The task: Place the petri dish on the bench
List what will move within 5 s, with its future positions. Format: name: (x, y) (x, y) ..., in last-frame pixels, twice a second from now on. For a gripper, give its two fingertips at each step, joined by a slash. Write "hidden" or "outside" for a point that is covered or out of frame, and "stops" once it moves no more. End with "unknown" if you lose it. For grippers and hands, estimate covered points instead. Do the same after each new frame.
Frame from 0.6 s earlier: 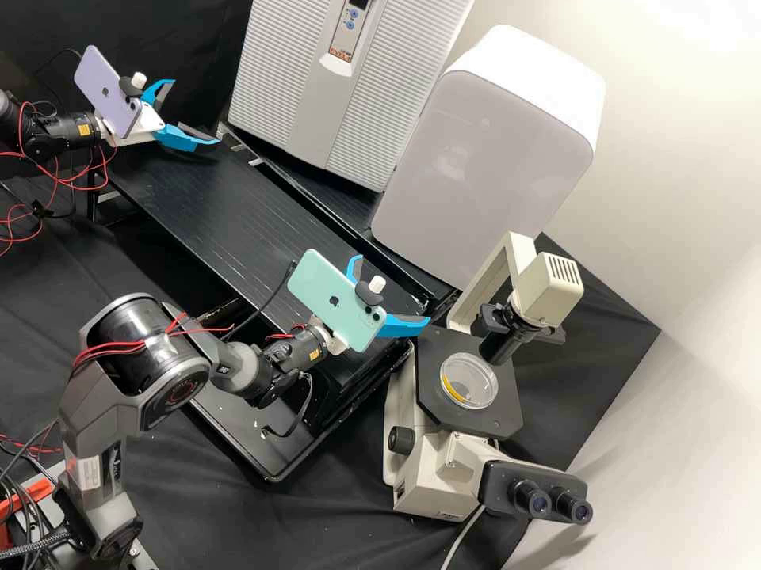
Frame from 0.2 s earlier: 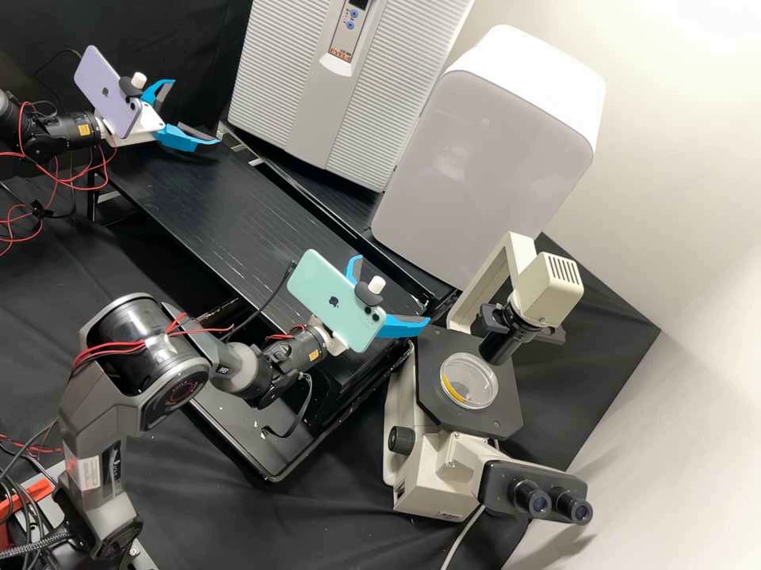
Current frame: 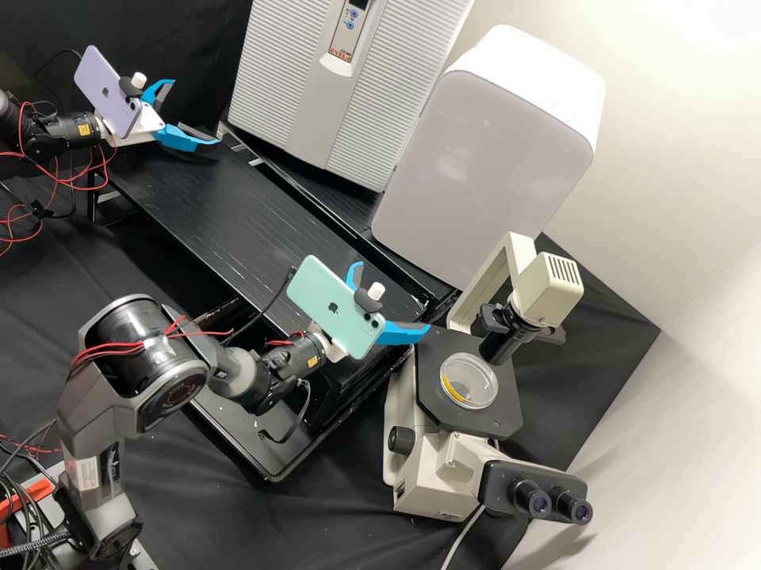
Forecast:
clear petri dish with yellow label: (468, 380) (468, 380) (468, 380) (468, 380) (468, 380) (468, 380) (468, 380) (469, 380) (466, 378) (461, 374) (455, 371)
right gripper: (363, 262)/(430, 325) (377, 280)/(444, 353) (391, 298)/(457, 380) (409, 325)/(469, 409) (425, 336)/(482, 420) (435, 335)/(490, 419) (440, 332)/(495, 415) (445, 333)/(496, 408) (446, 336)/(492, 402) (443, 337)/(485, 397) (441, 338)/(478, 392)

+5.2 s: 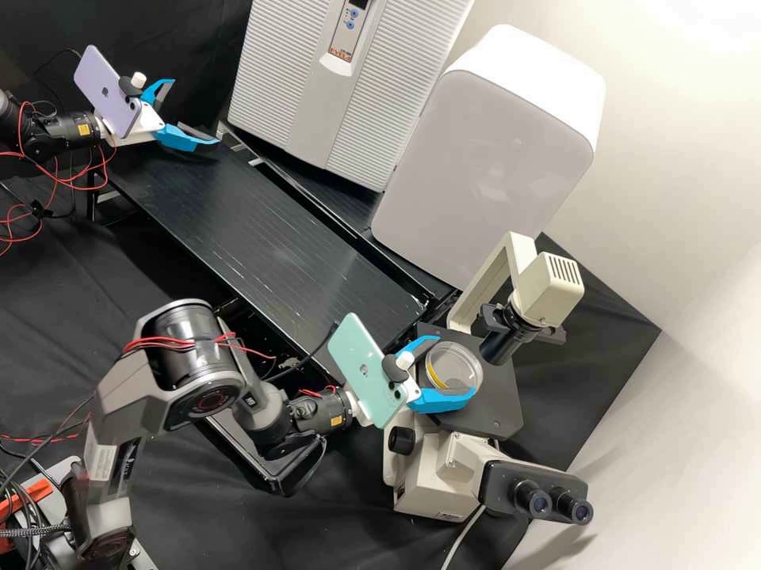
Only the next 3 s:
clear petri dish with yellow label: (453, 369) (393, 326) (359, 304) (343, 296) (338, 295) (342, 299) (344, 300)
right gripper: (440, 338)/(476, 389) (375, 298)/(419, 341) (339, 278)/(386, 315) (321, 273)/(369, 303) (317, 269)/(372, 306) (323, 266)/(388, 320) (327, 264)/(397, 328)

